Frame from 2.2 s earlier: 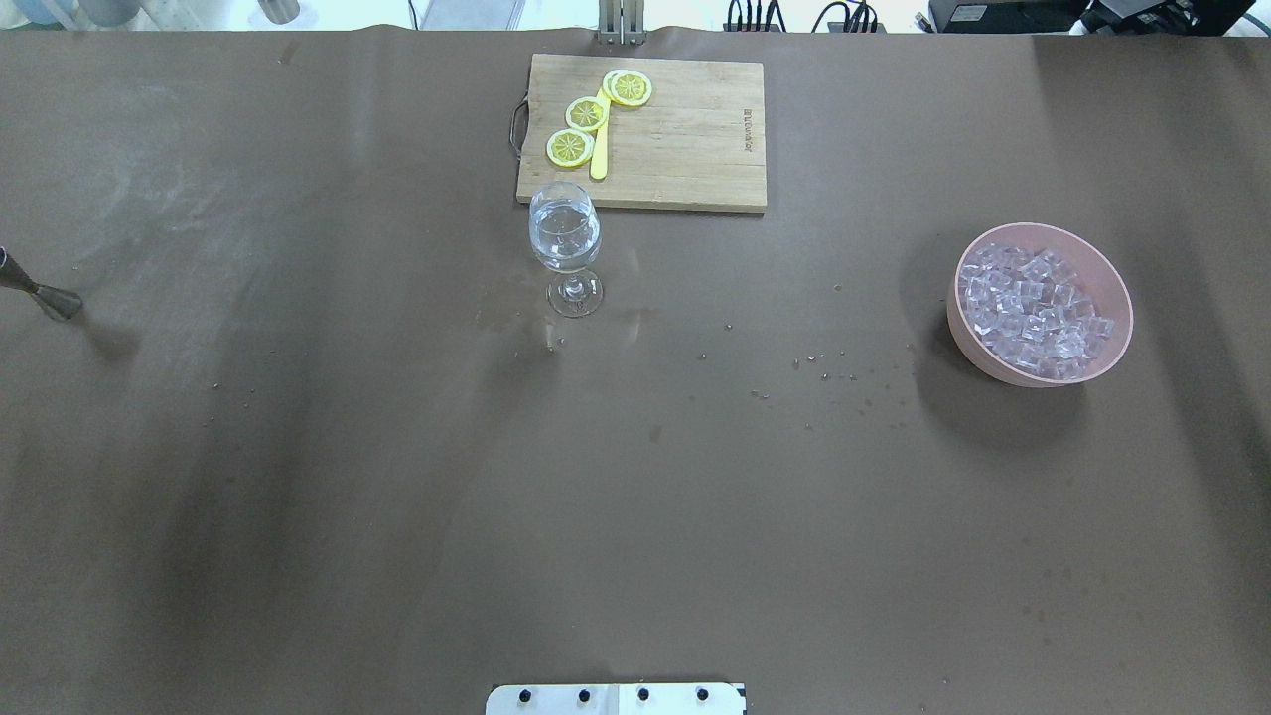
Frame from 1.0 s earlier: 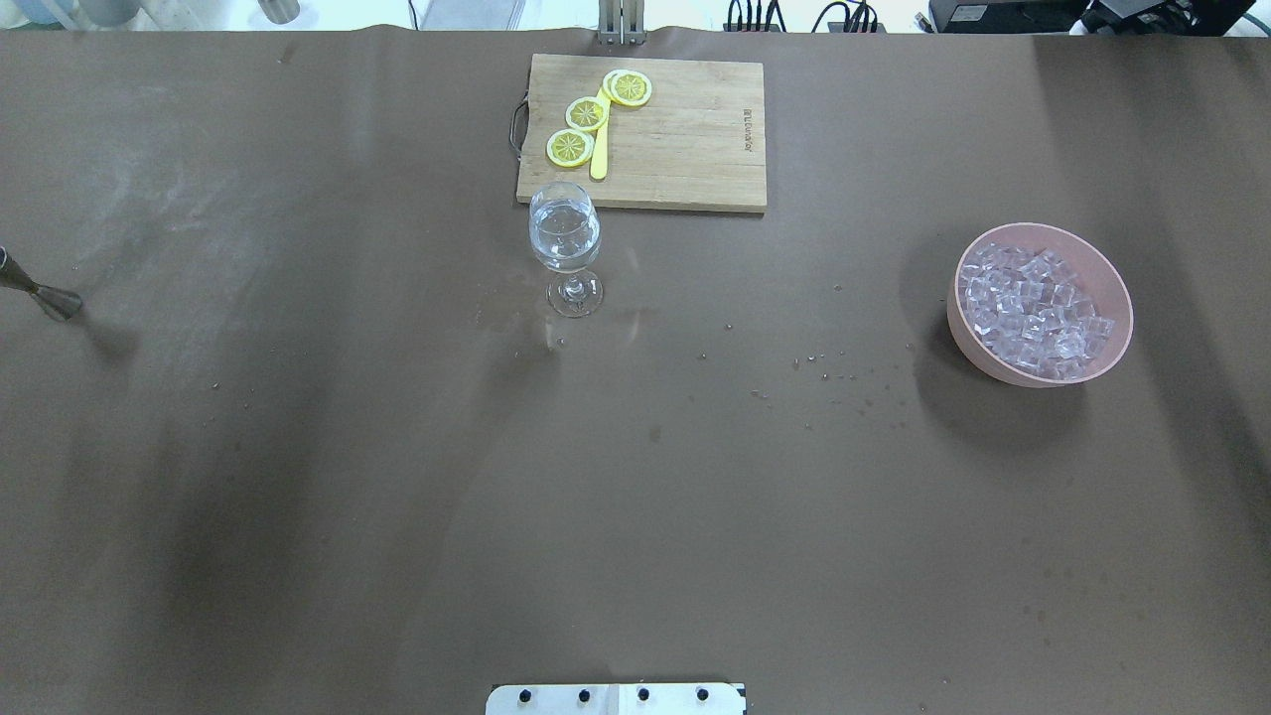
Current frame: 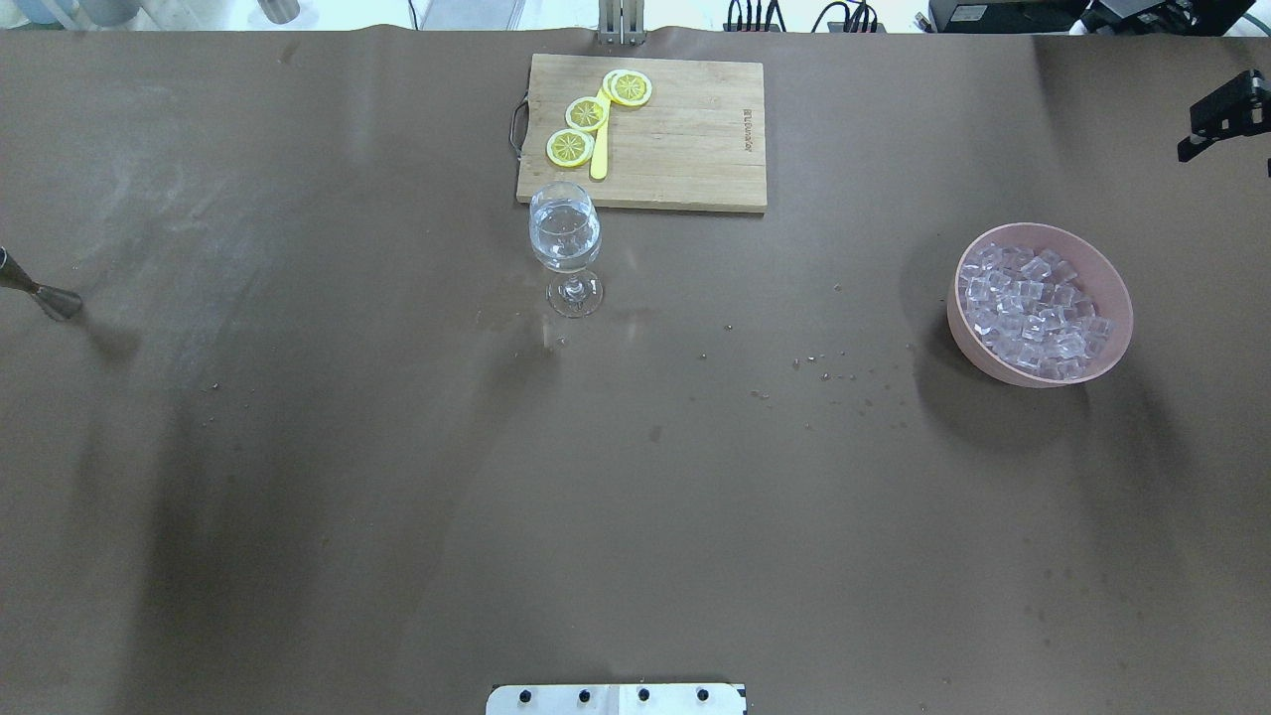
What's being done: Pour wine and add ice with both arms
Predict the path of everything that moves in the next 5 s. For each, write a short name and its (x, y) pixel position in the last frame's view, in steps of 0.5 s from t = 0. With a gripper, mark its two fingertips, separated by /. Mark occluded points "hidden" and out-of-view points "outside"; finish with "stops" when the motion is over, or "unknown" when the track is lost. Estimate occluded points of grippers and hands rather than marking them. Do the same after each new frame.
robot's left gripper: outside outside outside outside/(10, 287) outside/(36, 287) outside/(68, 290) outside/(63, 295) outside/(65, 294) (1, 298)/(69, 292) (15, 286)/(77, 280) (5, 279)/(66, 273)
robot's right gripper: (1181, 162)/(1264, 176) (1069, 175)/(1146, 191) (1050, 227)/(1089, 238) (1032, 270)/(1073, 282) (1015, 289)/(1057, 302) (1033, 312)/(1075, 324) (1038, 323)/(1071, 332) (1020, 320)/(1055, 329) (1014, 317)/(1050, 326) (1006, 308)/(1043, 318) (1004, 297)/(1042, 308)

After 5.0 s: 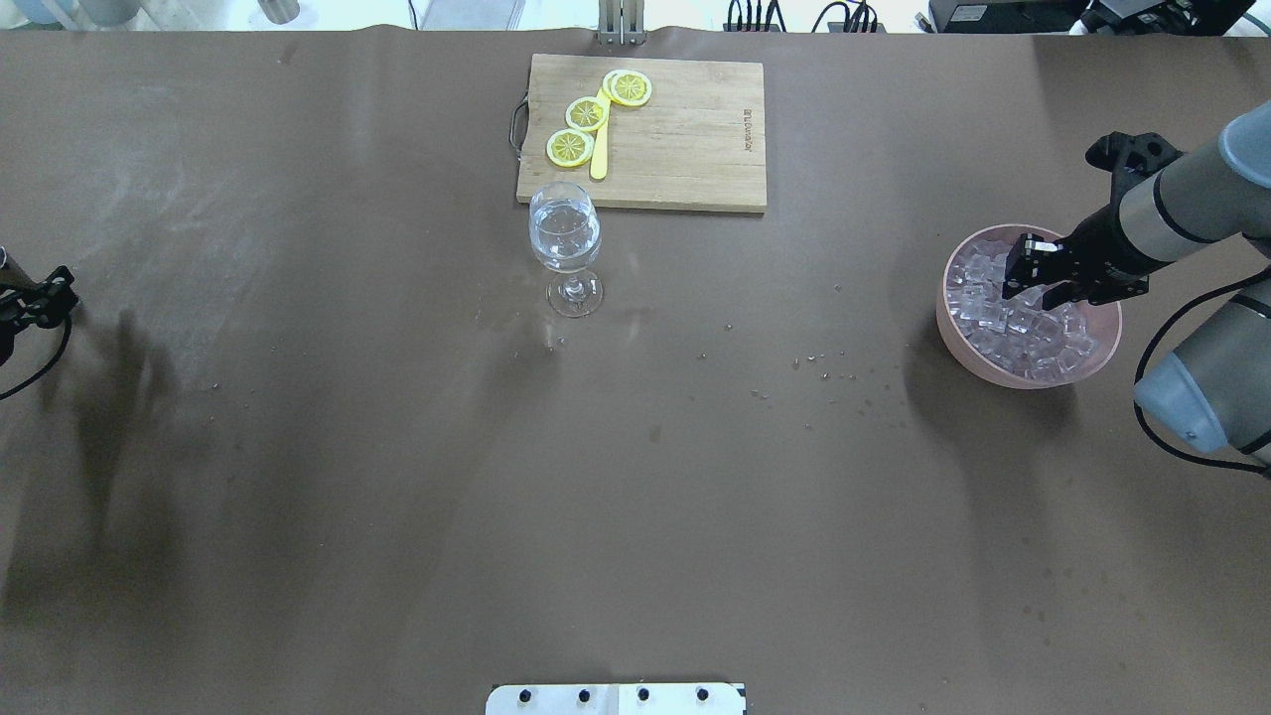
steel jigger: (34, 284) (30, 282) (29, 277) (20, 259) (50, 214) (87, 160) (129, 99) (169, 64) (278, 55) (379, 91) (416, 116)
clear ice cube: (999, 268) (1001, 268) (1001, 268) (1001, 268) (1001, 268) (1001, 268) (1001, 268) (1001, 268) (1002, 266) (1012, 256) (1049, 229)
robot's left gripper: (5, 279)/(67, 273) (3, 276)/(57, 270) (23, 268)/(48, 265) (31, 258)/(48, 257) (63, 217)/(80, 218) (100, 166)/(119, 167) (144, 110)/(165, 112) (221, 58)/(243, 61) (309, 76)/(331, 79) (372, 104)/(394, 109) (412, 131)/(433, 138)
robot's right gripper: (1004, 297)/(1042, 308) (1012, 284)/(1050, 295) (990, 257)/(1030, 269) (964, 238)/(1003, 249) (975, 240)/(1015, 252) (983, 245)/(1023, 257) (981, 255)/(1020, 269) (976, 267)/(1015, 280) (983, 272)/(1001, 278) (998, 257)/(1017, 264) (1045, 214)/(1064, 221)

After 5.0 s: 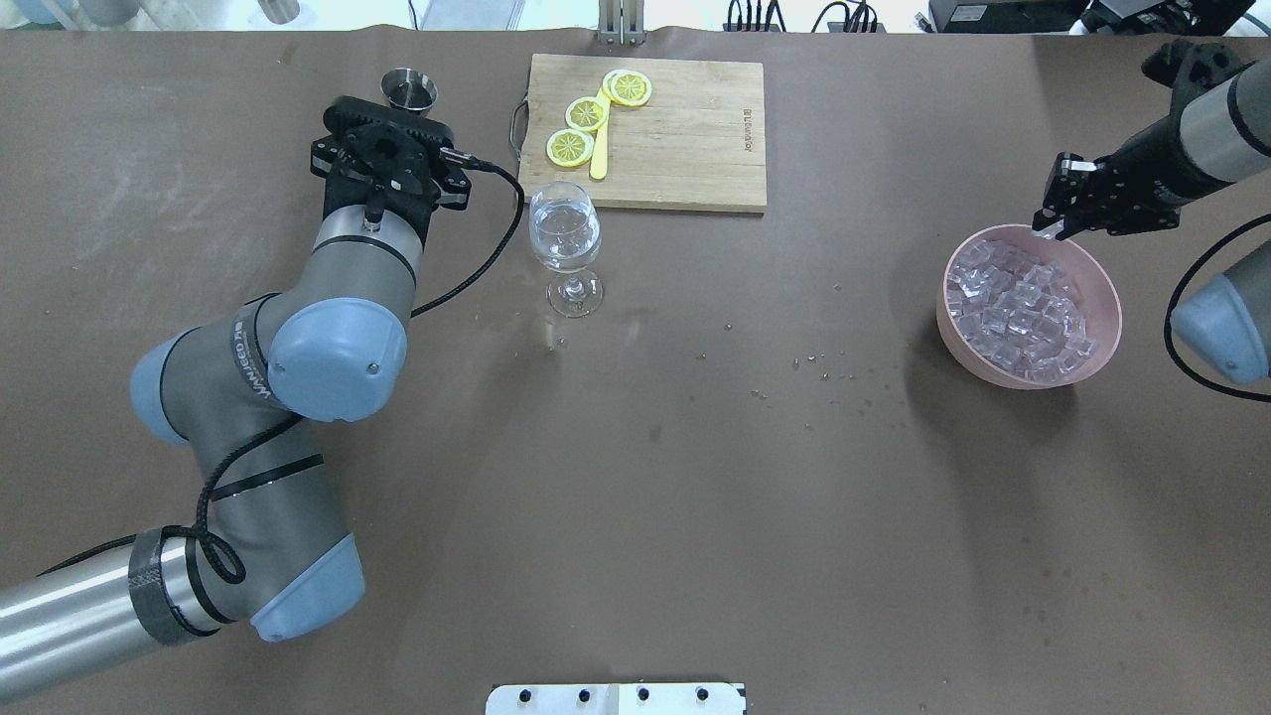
steel jigger: (415, 115) (450, 137) (469, 161) (488, 186) (486, 192) (483, 199) (481, 205) (480, 207) (479, 209) (493, 184) (417, 148)
clear ice cube: (1049, 230) (1058, 192) (1029, 179) (1000, 165) (986, 161) (976, 157) (982, 150) (996, 133) (1014, 112) (1011, 104) (915, 116)
robot's left gripper: (411, 131)/(432, 137) (448, 158)/(468, 165) (456, 184)/(474, 192) (471, 191)/(489, 199) (480, 190)/(497, 199) (474, 192)/(491, 202) (472, 193)/(488, 204) (470, 193)/(485, 205) (465, 193)/(480, 205) (484, 179)/(500, 190) (419, 140)/(440, 149)
robot's right gripper: (1044, 215)/(1063, 223) (1038, 181)/(1058, 188) (1022, 177)/(1042, 180) (986, 169)/(1006, 171) (973, 172)/(994, 173) (961, 159)/(981, 160) (966, 154)/(986, 154) (974, 140)/(994, 141) (998, 117)/(1018, 117) (999, 111)/(1020, 111) (912, 118)/(933, 119)

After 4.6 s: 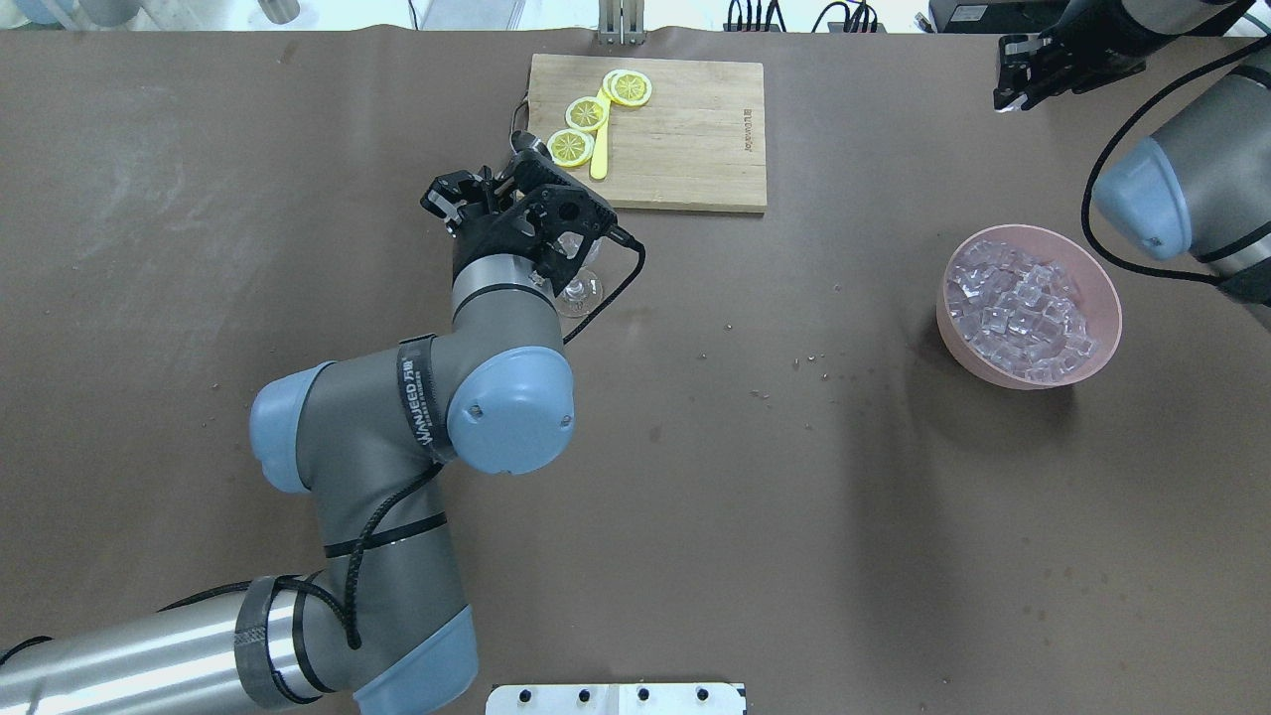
steel jigger: (495, 181) (405, 142) (315, 104) (213, 117) (108, 145) (17, 185) hidden hidden (4, 240) (14, 245) (20, 248)
clear ice cube: (1011, 103) (900, 118) (789, 132) (698, 148) (614, 163) (550, 181) (549, 189) (552, 191) (559, 211) (565, 227) (566, 230)
robot's left gripper: (482, 175)/(499, 186) (402, 132)/(423, 140) (255, 93)/(277, 99) (154, 98)/(174, 102) (89, 137)/(106, 138) (5, 170)/(22, 171) outside outside outside/(6, 212) (22, 234)/(39, 235) (31, 240)/(47, 240)
robot's right gripper: (995, 109)/(1016, 110) (887, 120)/(908, 121) (733, 147)/(755, 149) (633, 176)/(655, 179) (568, 171)/(591, 174) (540, 191)/(562, 194) (547, 203)/(569, 206) (544, 201)/(566, 203) (549, 199)/(576, 202) (559, 168)/(642, 181) (725, 108)/(805, 116)

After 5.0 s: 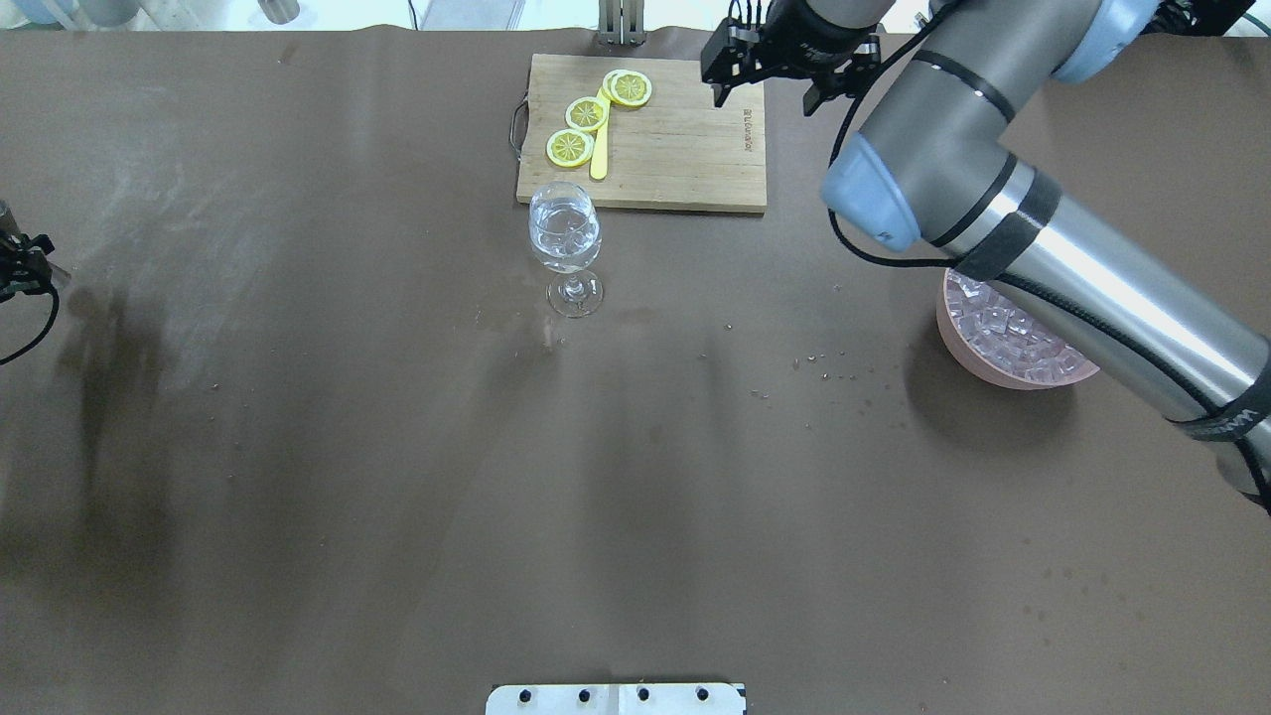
steel jigger: (20, 248) (14, 254) (22, 258) (32, 262) (37, 268) stops
robot's left gripper: (32, 240)/(48, 241) (25, 241)/(41, 241) (36, 248)/(52, 248) (42, 253)/(59, 253) (36, 255)/(71, 255) (11, 261)/(80, 263) (2, 270)/(72, 273) outside/(64, 270) outside/(45, 272) outside/(22, 245) outside
robot's right gripper: (719, 110)/(799, 118) (917, 60)/(998, 62) (1097, 60)/(1179, 64) (1229, 128)/outside outside outside outside outside outside outside outside

